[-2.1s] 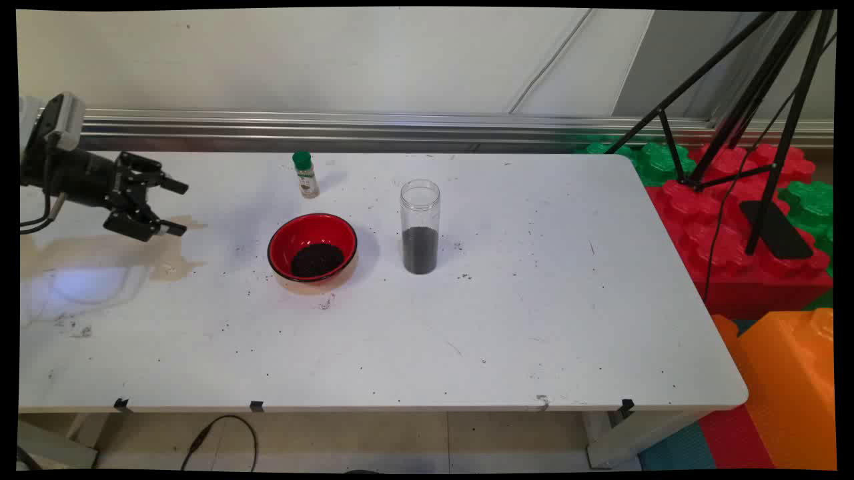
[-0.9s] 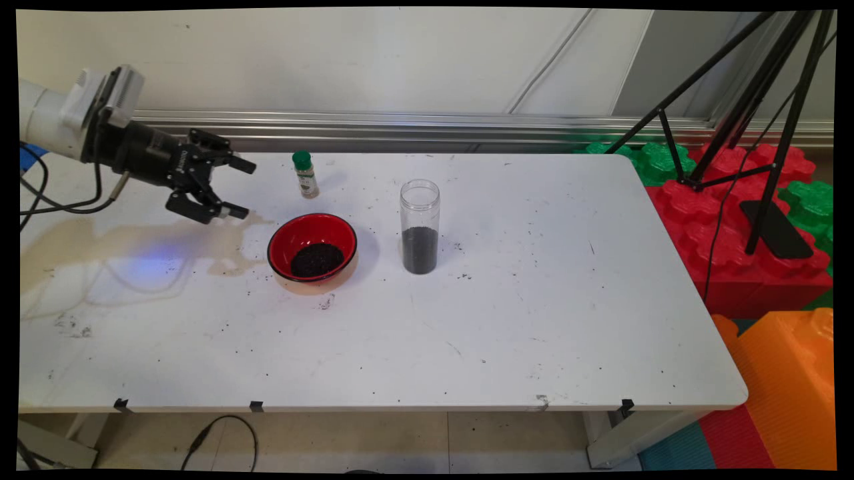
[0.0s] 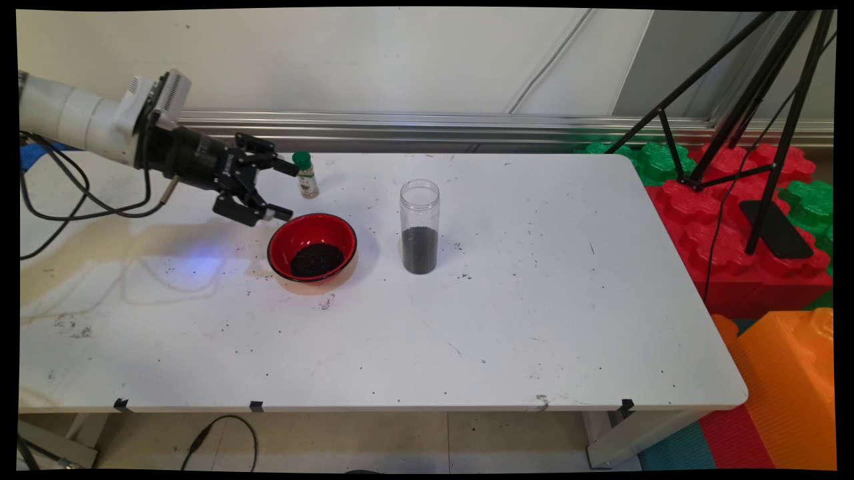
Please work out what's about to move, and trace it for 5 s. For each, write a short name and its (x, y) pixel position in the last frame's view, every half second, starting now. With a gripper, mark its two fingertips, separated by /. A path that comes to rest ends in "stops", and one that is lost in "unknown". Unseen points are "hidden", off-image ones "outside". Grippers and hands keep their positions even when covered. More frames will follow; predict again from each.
black robot gripper: (298, 171)/(291, 216) (316, 174)/(311, 219) (340, 181)/(336, 226) (362, 188)/(359, 232) (380, 195)/(378, 238) (391, 200)/(390, 243) (400, 205)/(400, 246) (408, 209)/(408, 250) (414, 211)/(415, 251) (419, 213)/(421, 251) (424, 217)/(426, 249)

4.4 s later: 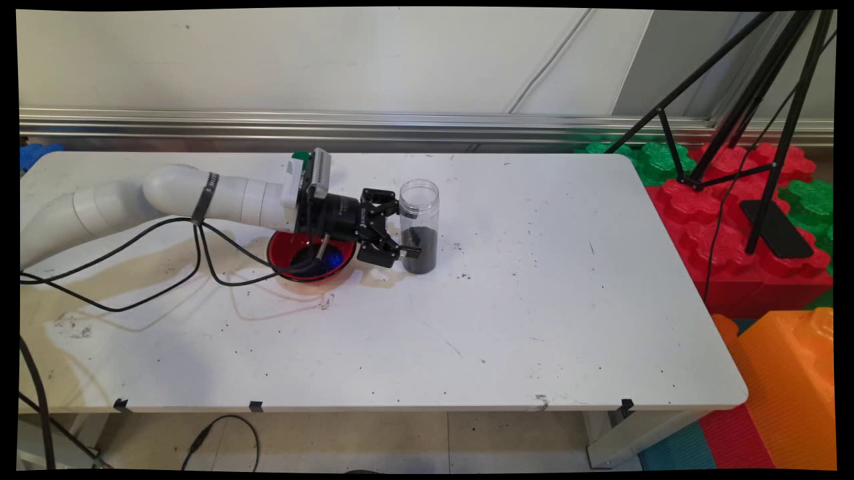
clear jar of dark grains: (420, 227) (421, 227) (421, 226) (415, 213) (410, 200) (398, 176) (384, 151) (363, 123) (339, 107) (330, 116) (320, 125)
black robot gripper: (418, 212)/(420, 252) (423, 216)/(425, 249) (426, 218)/(429, 245) (421, 206)/(424, 233) (416, 193)/(419, 221) (406, 170)/(409, 198) (392, 144)/(394, 171) (371, 116)/(372, 146) (347, 100)/(348, 131) (338, 107)/(340, 139) (330, 113)/(331, 147)

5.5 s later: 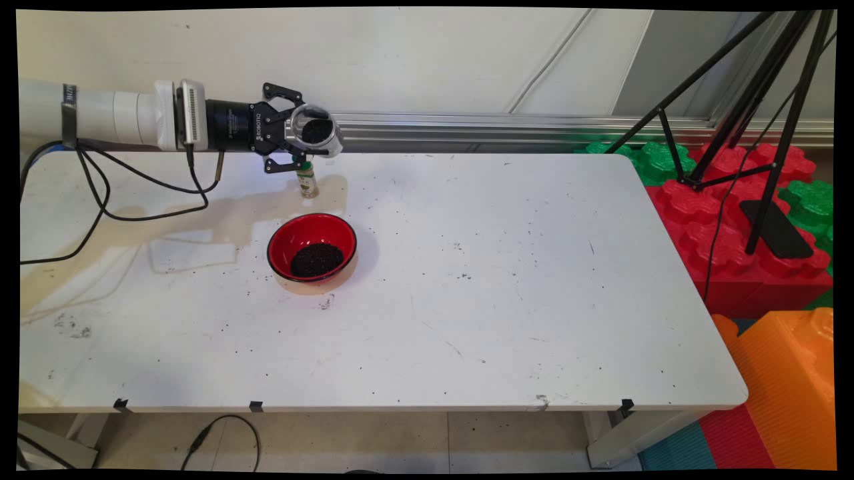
clear jar of dark grains: (316, 131) (312, 141) (312, 145) (313, 149) stops
black robot gripper: (327, 113)/(327, 148) (324, 121)/(322, 155) (323, 126)/(322, 150) (323, 131)/(323, 142) stops

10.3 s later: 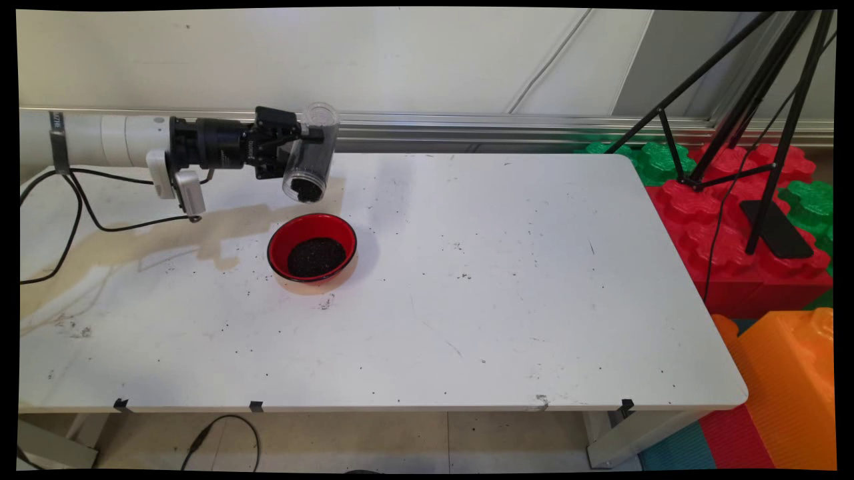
clear jar of dark grains: (311, 152) (310, 144) (310, 136) (310, 122) (315, 114) (325, 116) (344, 131) (367, 151) (392, 175) (411, 205) (419, 225)
black robot gripper: (322, 139)/(323, 135) (322, 125)/(322, 143) (322, 111)/(320, 151) (324, 102)/(324, 144) (325, 99)/(329, 140) (334, 107)/(339, 145) (354, 124)/(358, 161) (379, 145)/(382, 180) (402, 169)/(406, 203) (418, 199)/(421, 231) (423, 218)/(426, 247)

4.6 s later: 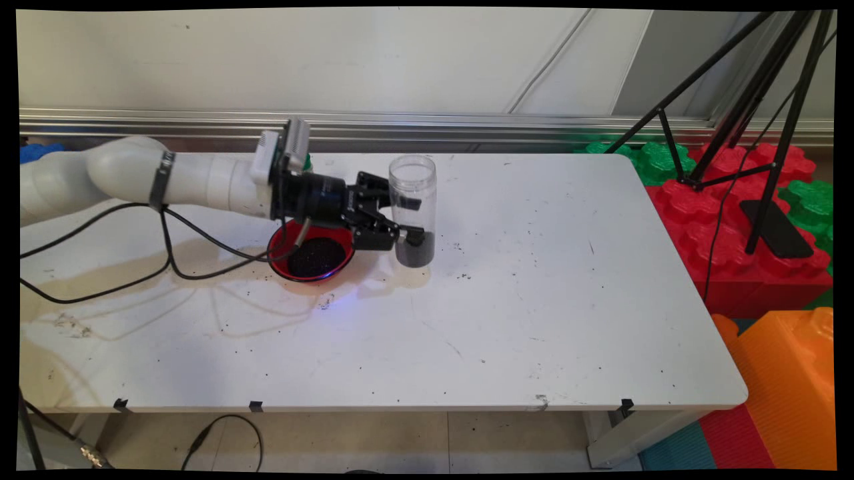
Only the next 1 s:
clear jar of dark grains: (414, 211) (420, 228) (419, 236)
black robot gripper: (420, 205)/(423, 236) (424, 222)/(427, 250) (423, 228)/(426, 257)

